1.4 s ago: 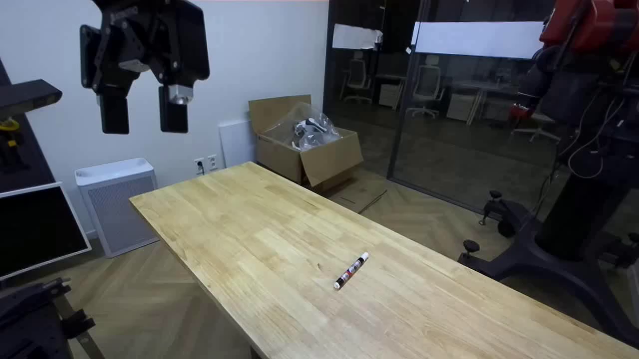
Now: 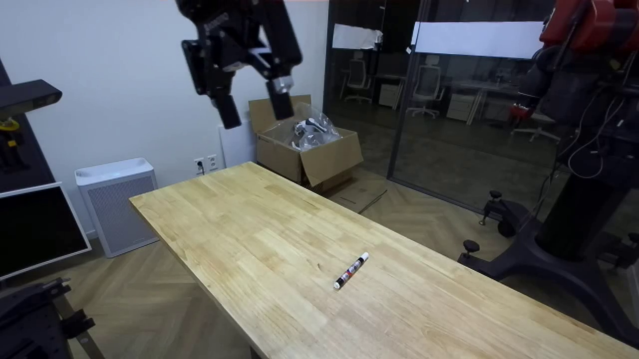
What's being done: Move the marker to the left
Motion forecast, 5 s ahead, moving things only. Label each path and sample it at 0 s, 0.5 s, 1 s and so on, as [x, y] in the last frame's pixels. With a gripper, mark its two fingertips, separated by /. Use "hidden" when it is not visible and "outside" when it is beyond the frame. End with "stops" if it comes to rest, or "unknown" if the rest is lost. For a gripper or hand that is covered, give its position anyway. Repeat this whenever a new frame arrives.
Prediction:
gripper: [286, 116]/[237, 125] [359, 134]/[315, 131] [359, 155]/[321, 145] [359, 176]/[321, 163] [381, 197]/[345, 184] [362, 208]/[333, 195] [362, 212]/[332, 199] [357, 233]/[327, 221] [356, 253]/[326, 239] [354, 275]/[324, 256] [359, 285]/[328, 263]

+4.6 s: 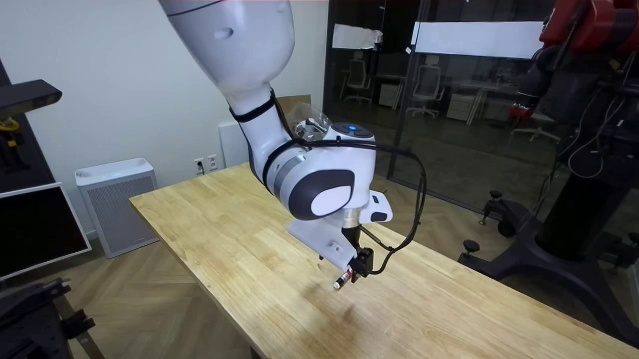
black and white marker with red label: [351, 270] [351, 270] [351, 270] [351, 270] [351, 270] [350, 269] [345, 263] [340, 257] [332, 250] [320, 241] [320, 241]
gripper: [354, 279]/[325, 258] [359, 285]/[328, 264] [359, 287]/[327, 266] [364, 282]/[333, 264] [369, 282]/[338, 264] [367, 280]/[345, 268] [360, 274]/[354, 271] [356, 268]/[350, 266] [334, 248]/[328, 246] [322, 243]/[316, 240] [330, 241]/[312, 233]

